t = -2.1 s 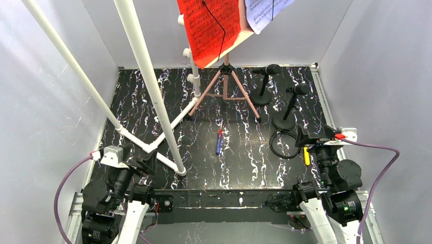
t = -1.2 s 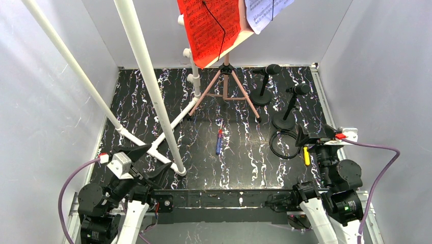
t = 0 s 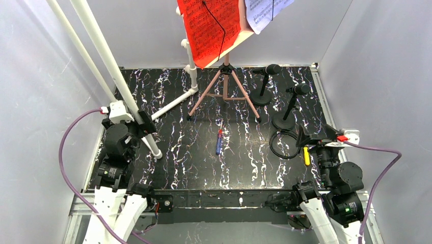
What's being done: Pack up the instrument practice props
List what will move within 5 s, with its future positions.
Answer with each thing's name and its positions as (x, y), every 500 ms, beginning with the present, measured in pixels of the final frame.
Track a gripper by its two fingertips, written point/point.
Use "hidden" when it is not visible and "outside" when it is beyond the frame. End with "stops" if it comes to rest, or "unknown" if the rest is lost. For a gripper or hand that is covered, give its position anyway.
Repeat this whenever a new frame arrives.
white PVC pipe rack: (127, 80) (124, 78) (120, 72) (119, 67) stops
robot's left gripper: (128, 121)/(149, 114) (112, 126)/(132, 114) (98, 116)/(115, 102) (87, 102)/(103, 89) (85, 96)/(101, 83) (84, 106)/(99, 89) (130, 102)/(150, 96) (166, 111)/(184, 117) (169, 113)/(186, 119) (173, 113)/(189, 121) (175, 113)/(190, 122)
robot's right gripper: (301, 124)/(326, 125) (299, 124)/(324, 125) (297, 125)/(322, 125) (296, 126)/(320, 125) (293, 126)/(317, 124) (290, 127)/(314, 123) (284, 122)/(307, 118) (284, 109)/(308, 109) (289, 97)/(312, 99) (288, 87)/(308, 89) (289, 90)/(303, 91)

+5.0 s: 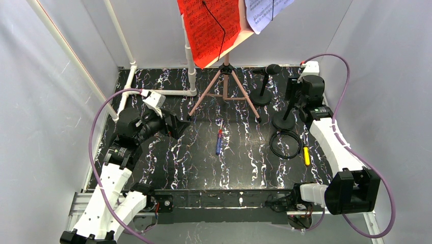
black microphone: (299, 90) (299, 90) (294, 90) (289, 90) (264, 101) (224, 120) (198, 125) (192, 126) (184, 124) stops
black round-base microphone stand: (286, 114) (286, 114) (281, 115) (276, 116) (255, 128) (222, 148) (201, 150) (197, 149) stops
robot's left gripper: (175, 113)/(190, 122) (175, 113)/(191, 122) (176, 114)/(191, 123) (176, 114)/(191, 123) (176, 114)/(191, 125) (176, 118)/(190, 128) (169, 124)/(185, 133) (175, 126)/(189, 136) (175, 125)/(189, 135) (182, 122)/(194, 129) (180, 111)/(193, 119)
robot's right gripper: (288, 90)/(303, 91) (287, 96)/(301, 97) (293, 97)/(297, 97) (291, 98)/(296, 97) (271, 103)/(275, 101) (228, 123)/(231, 120) (197, 136)/(199, 132) (193, 137)/(200, 128) (196, 140)/(210, 123) (189, 142)/(201, 127) (186, 136)/(193, 127)

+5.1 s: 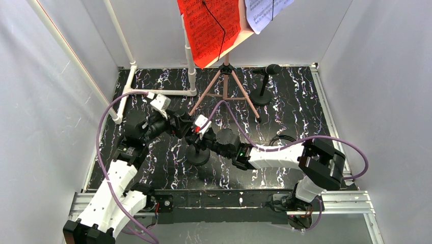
black microphone: (184, 123) (184, 123) (182, 122) (179, 120) (176, 117) (168, 106) (157, 95) (154, 104) (150, 119) (142, 127) (141, 117)
black round-base microphone stand: (196, 148) (195, 148) (193, 147) (191, 145) stops
robot's left gripper: (182, 114)/(194, 122) (186, 117)/(192, 121) (183, 119)/(189, 123) (183, 116)/(189, 119) (180, 111)/(187, 115) (176, 106)/(183, 109) (157, 77)/(165, 84) (155, 85)/(165, 87) (153, 102)/(163, 104) (143, 111)/(151, 112) (135, 109)/(142, 111)

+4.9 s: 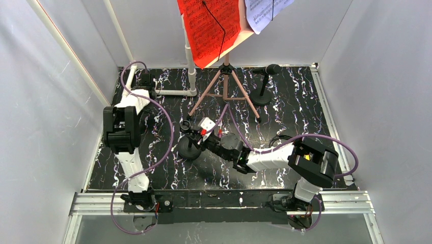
black round-base microphone stand: (188, 143) (188, 144) (188, 144) (187, 143) (186, 143) (186, 143) (186, 143) (186, 140) (183, 136) (177, 128) (168, 112)
robot's left gripper: (136, 110)/(144, 112) (129, 103)/(137, 105) (128, 102)/(138, 104) (132, 100)/(143, 100) (148, 111)/(162, 109) (162, 128)/(176, 128) (174, 133)/(188, 133) (177, 127)/(188, 125) (177, 122)/(185, 121) (167, 113)/(170, 112) (161, 94)/(164, 93)
robot's right gripper: (188, 135)/(191, 130) (187, 136)/(190, 131) (186, 137)/(190, 132) (186, 137)/(189, 132) (191, 152)/(199, 139) (201, 146)/(214, 130) (230, 135)/(248, 122) (250, 136)/(270, 124) (259, 139)/(279, 126) (261, 143)/(280, 129) (261, 143)/(280, 129)

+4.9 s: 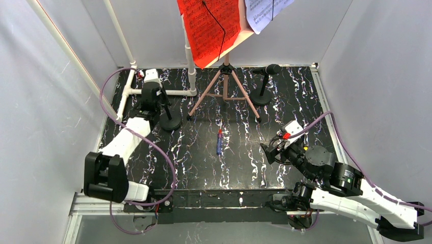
black round-base microphone stand: (169, 113) (165, 102) (161, 97) (159, 96) stops
robot's left gripper: (161, 96)/(165, 95) (157, 82)/(160, 81) (155, 80)/(158, 79) (150, 79)/(156, 79) (143, 81)/(157, 78) (139, 92)/(156, 87) (144, 110)/(162, 107) (148, 116)/(168, 115) stops
robot's right gripper: (261, 143)/(280, 129) (261, 143)/(281, 129) (261, 143)/(280, 129) (260, 143)/(279, 129) (259, 143)/(278, 130) (248, 143)/(267, 130) (243, 136)/(263, 126) (266, 107)/(285, 107) (270, 80)/(287, 81) (266, 76)/(283, 75) (263, 70)/(278, 69)

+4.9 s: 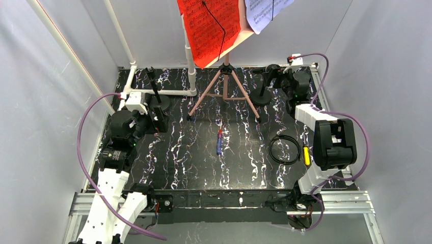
black microphone: (268, 70) (268, 70) (270, 77) (273, 85) (235, 112) (200, 133) (196, 133) (197, 134) (199, 140) (200, 140) (197, 138)
black round-base microphone stand: (261, 92) (261, 92) (265, 98) (270, 109) (238, 132) (208, 151) (205, 150) (206, 151) (207, 153) (207, 153) (201, 153)
robot's left gripper: (150, 116)/(170, 116) (150, 116)/(170, 116) (150, 116)/(170, 116) (154, 115)/(173, 117) (163, 116)/(180, 121) (168, 116)/(184, 123) (172, 117)/(186, 125) (178, 119)/(190, 130) (189, 127)/(199, 140) (197, 135)/(204, 147) (194, 132)/(203, 145)
robot's right gripper: (264, 72)/(279, 72) (265, 67)/(276, 66) (267, 71)/(277, 70) (270, 78)/(280, 75) (232, 108)/(239, 101) (195, 129)/(199, 120) (188, 130)/(191, 120) (197, 134)/(204, 116) (210, 145)/(219, 128) (204, 153)/(212, 138) (196, 147)/(198, 142)

